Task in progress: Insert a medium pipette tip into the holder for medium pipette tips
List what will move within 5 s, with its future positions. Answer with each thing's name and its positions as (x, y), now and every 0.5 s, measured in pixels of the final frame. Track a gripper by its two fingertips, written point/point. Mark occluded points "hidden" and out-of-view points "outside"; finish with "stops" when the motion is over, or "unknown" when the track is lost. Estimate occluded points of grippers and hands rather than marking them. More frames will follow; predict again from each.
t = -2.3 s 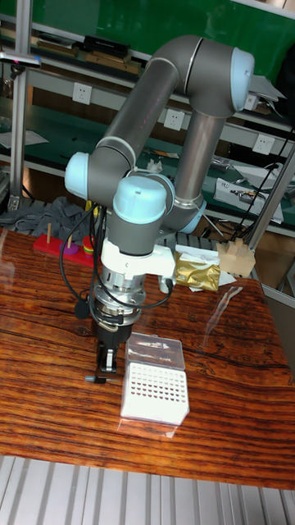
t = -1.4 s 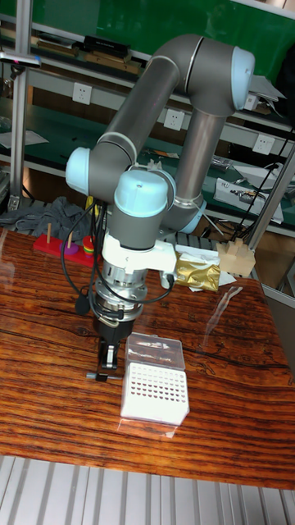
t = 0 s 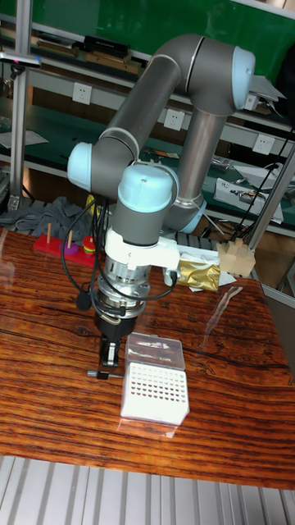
translucent blue pipette tip: (104, 375) (101, 379) (99, 382) (97, 384) (97, 384) (97, 383) (96, 382) (96, 382) (96, 382) (97, 381) (97, 377)
black two-finger gripper: (102, 378)/(103, 374) (100, 382)/(101, 377) (97, 385)/(98, 381) (96, 387)/(97, 383) (97, 387)/(97, 382) (98, 387)/(98, 380) (98, 387)/(99, 379) (96, 387)/(97, 379) (95, 387)/(96, 379) (94, 386)/(95, 377) (93, 382)/(94, 374)

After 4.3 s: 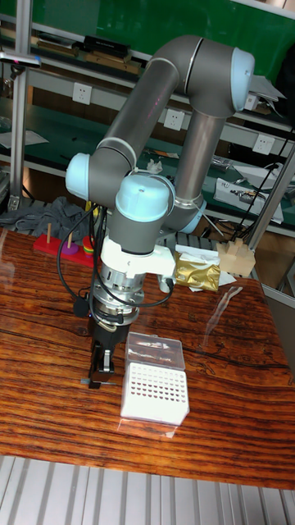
translucent blue pipette tip: (96, 382) (97, 379) (97, 375) (97, 373) (98, 371) (98, 370) (97, 367) (97, 365) (96, 364) (96, 364) (95, 362)
black two-finger gripper: (94, 388)/(95, 379) (93, 384)/(95, 375) (93, 380)/(94, 371) (92, 377)/(93, 369) (90, 374)/(91, 366) (88, 372)/(89, 364) (85, 369)/(86, 362) (83, 368)/(84, 360) (81, 366)/(82, 359) (81, 365)/(82, 360) (79, 362)/(81, 357)

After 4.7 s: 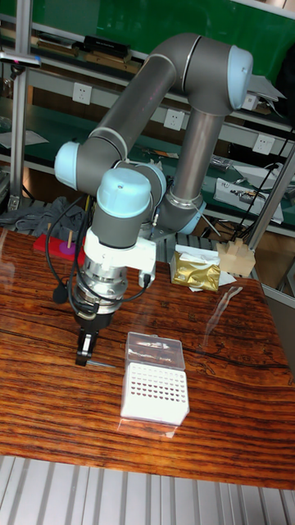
translucent blue pipette tip: (96, 364) (94, 360) (92, 357) (89, 353) (81, 348) (74, 344) (69, 341) (64, 338) (59, 335) (56, 337) (52, 338)
black two-finger gripper: (81, 364)/(82, 360) (79, 360)/(80, 355) (77, 356)/(78, 351) (74, 351)/(75, 346) (67, 344)/(68, 340) (60, 337)/(61, 333) (55, 333)/(57, 329) (51, 330)/(52, 326) (47, 327)/(47, 322) (44, 328)/(44, 323) (40, 329)/(39, 325)

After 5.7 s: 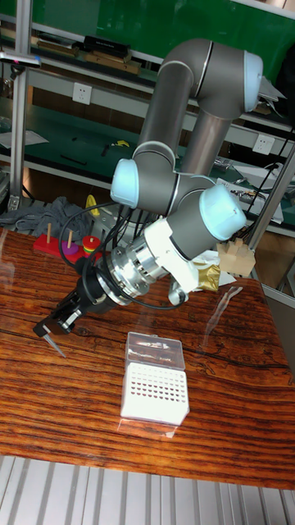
translucent blue pipette tip: (51, 342) (65, 345) (78, 347) (93, 351) (107, 353) (107, 353) (107, 353) (108, 358) (108, 364) (117, 364) (126, 364)
black two-finger gripper: (39, 333)/(38, 328) (53, 335)/(52, 330) (67, 337)/(66, 332) (82, 340)/(81, 335) (95, 345)/(94, 340) (96, 343)/(95, 338) (97, 342)/(95, 337) (97, 348)/(96, 342) (97, 355)/(96, 350) (107, 355)/(105, 349) (116, 354)/(115, 348)

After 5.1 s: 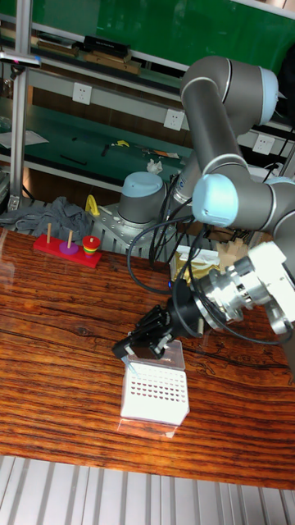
translucent blue pipette tip: (128, 364) (135, 371) (140, 374) (143, 376) (140, 376) (137, 375) (136, 375) (136, 374) (137, 373) (133, 370) (129, 367)
black two-finger gripper: (118, 354)/(117, 348) (126, 361)/(124, 355) (130, 364)/(129, 358) (134, 367)/(132, 360) (131, 366)/(129, 360) (128, 366)/(127, 359) (126, 366)/(125, 359) (127, 364)/(126, 358) (128, 364)/(127, 357) (125, 360)/(124, 353) (122, 357)/(121, 349)

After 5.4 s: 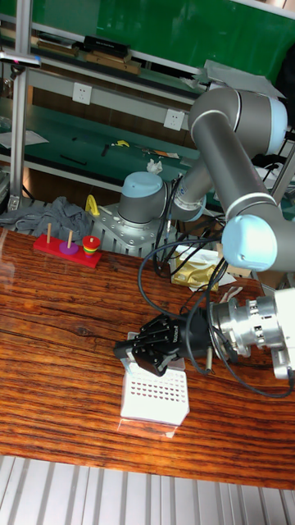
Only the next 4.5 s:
translucent blue pipette tip: (126, 364) (123, 363) (121, 365) (121, 368) (122, 368) (124, 367) (127, 367) (130, 366) (133, 368) (136, 369)
black two-finger gripper: (119, 354)/(119, 346) (117, 351)/(117, 344) (118, 353)/(118, 345) (120, 357)/(120, 348) (123, 356)/(123, 347) (125, 356)/(125, 347) (129, 356)/(129, 347) (133, 355)/(134, 346) (136, 357)/(137, 348) (139, 359)/(140, 351)

